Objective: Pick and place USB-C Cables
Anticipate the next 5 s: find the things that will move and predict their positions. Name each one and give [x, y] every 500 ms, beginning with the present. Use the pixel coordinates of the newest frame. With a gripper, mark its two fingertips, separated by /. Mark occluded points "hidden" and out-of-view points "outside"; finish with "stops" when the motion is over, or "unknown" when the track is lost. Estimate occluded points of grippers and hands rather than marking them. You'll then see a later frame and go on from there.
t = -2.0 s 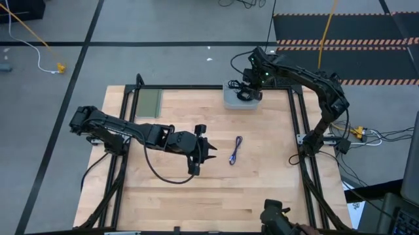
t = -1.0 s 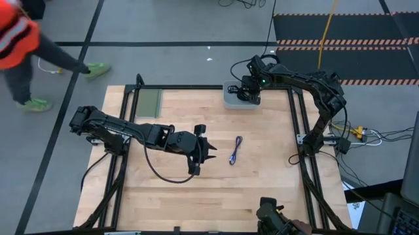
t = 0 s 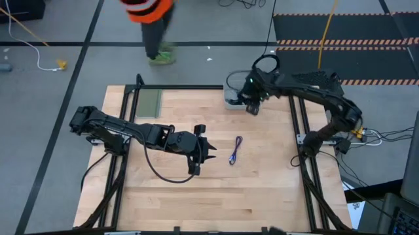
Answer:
robot's left gripper: [217, 149]/[216, 156] [223, 150]/[223, 156] [224, 150]/[224, 156] [233, 157]/[234, 163] [235, 152]/[237, 159] [233, 148]/[239, 161] [231, 148]/[235, 158] [224, 146]/[226, 153] [233, 141]/[236, 151] [231, 145]/[233, 152] [232, 147]/[233, 149]
robot's right gripper: [247, 101]/[249, 95] [250, 132]/[252, 125] [252, 145]/[253, 139] [253, 152]/[253, 148] stops

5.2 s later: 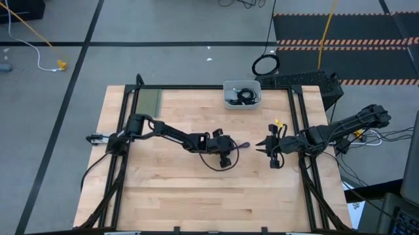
blue bundled USB-C cable: [237, 147] [241, 136] [242, 123] [236, 93] [240, 89] [244, 86] [246, 84] [242, 89] [240, 93] [240, 94] [239, 96]
robot's left gripper: [233, 147]/[234, 149] [236, 138]/[236, 139] [235, 125]/[236, 127] [227, 96]/[228, 97] [223, 71]/[224, 73] [236, 70]/[237, 71] [241, 85]/[242, 87] [235, 91]/[236, 92] [232, 92]/[233, 93] [233, 91]/[233, 93] [232, 88]/[234, 93]
robot's right gripper: [256, 149]/[255, 146] [255, 140]/[256, 137] [255, 140]/[256, 137] [253, 139]/[253, 135] [253, 132]/[253, 129] [252, 127]/[253, 123] [254, 120]/[256, 117] [258, 118]/[259, 115] stops

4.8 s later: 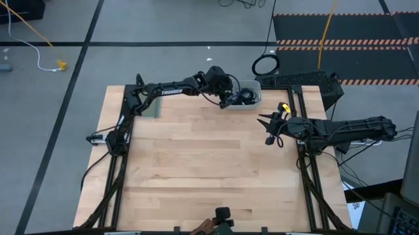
robot's left gripper: [232, 90]/[233, 94] [235, 88]/[236, 93] [222, 100]/[222, 100] [206, 119]/[206, 119] [200, 126]/[200, 126] [197, 131]/[198, 132] [197, 131]/[197, 131] [197, 131]/[197, 131] [197, 131]/[197, 131] [197, 131]/[197, 131] [188, 134]/[188, 135]
robot's right gripper: [258, 118]/[259, 115] [258, 118]/[259, 115] [256, 121]/[257, 117] [253, 128]/[253, 128] [251, 136]/[251, 136] [253, 140]/[253, 140] [255, 143]/[255, 143] [257, 143]/[257, 143] [260, 142]/[260, 142] [263, 139]/[263, 139] [263, 140]/[263, 140]

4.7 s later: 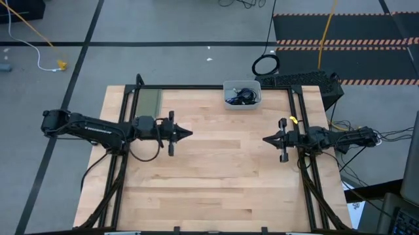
robot's left gripper: [194, 133]/[194, 133] [183, 134]/[183, 134] [175, 131]/[175, 132] [172, 134]/[172, 134] [166, 133]/[166, 133] [164, 134]/[164, 134] [165, 141]/[165, 141] stops
robot's right gripper: [263, 140]/[263, 140] [263, 139]/[263, 139] [264, 138]/[264, 138] [264, 138]/[264, 138] [264, 138]/[264, 138] [264, 138]/[264, 138] [264, 138]/[264, 138] [264, 138]/[264, 138] [263, 133]/[263, 133] stops

